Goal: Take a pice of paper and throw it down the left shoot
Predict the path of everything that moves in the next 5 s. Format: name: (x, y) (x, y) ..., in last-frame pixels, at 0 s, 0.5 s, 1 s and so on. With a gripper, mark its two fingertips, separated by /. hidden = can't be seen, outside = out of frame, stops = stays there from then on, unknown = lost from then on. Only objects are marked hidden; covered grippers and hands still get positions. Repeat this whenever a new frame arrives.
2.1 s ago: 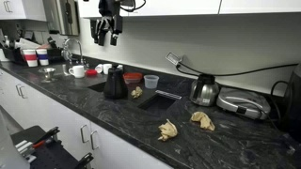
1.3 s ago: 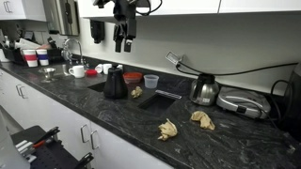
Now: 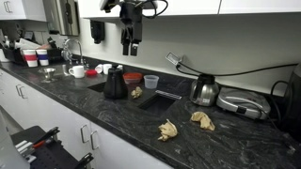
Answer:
gripper: (134, 56)/(126, 55) (161, 76)/(154, 71) (163, 77)/(156, 72) (162, 79)/(156, 74) (172, 96)/(164, 90) (194, 118)/(182, 108) (194, 117)/(182, 108) (185, 121)/(174, 112) (178, 132)/(166, 122) (172, 133)/(160, 123) (168, 136)/(157, 126)

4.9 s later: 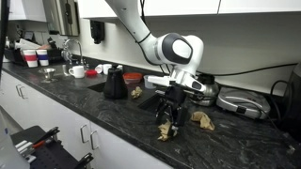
crumpled brown paper: (167, 131) (167, 131) (167, 131) (170, 127) (174, 108) (175, 82) (154, 70) (145, 64) (133, 57) (121, 53) (110, 53)
gripper: (169, 135)/(157, 125) (165, 136)/(157, 129) (160, 132)/(158, 131) (162, 129)/(162, 128) (173, 105)/(173, 105) (174, 79)/(174, 79) (150, 69)/(150, 69) (139, 60)/(139, 60) (136, 59)/(136, 59) (110, 50)/(110, 50) (104, 52)/(104, 52)

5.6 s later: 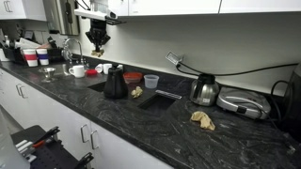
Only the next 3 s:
crumpled brown paper: (97, 53) (95, 61) (94, 69) (93, 76) (95, 80) hidden hidden
gripper: (97, 52)/(97, 52) (94, 61)/(94, 61) (94, 68)/(94, 68) (98, 74)/(98, 74) (100, 79)/(100, 79) (106, 79)/(98, 79) (99, 72)/(85, 70)

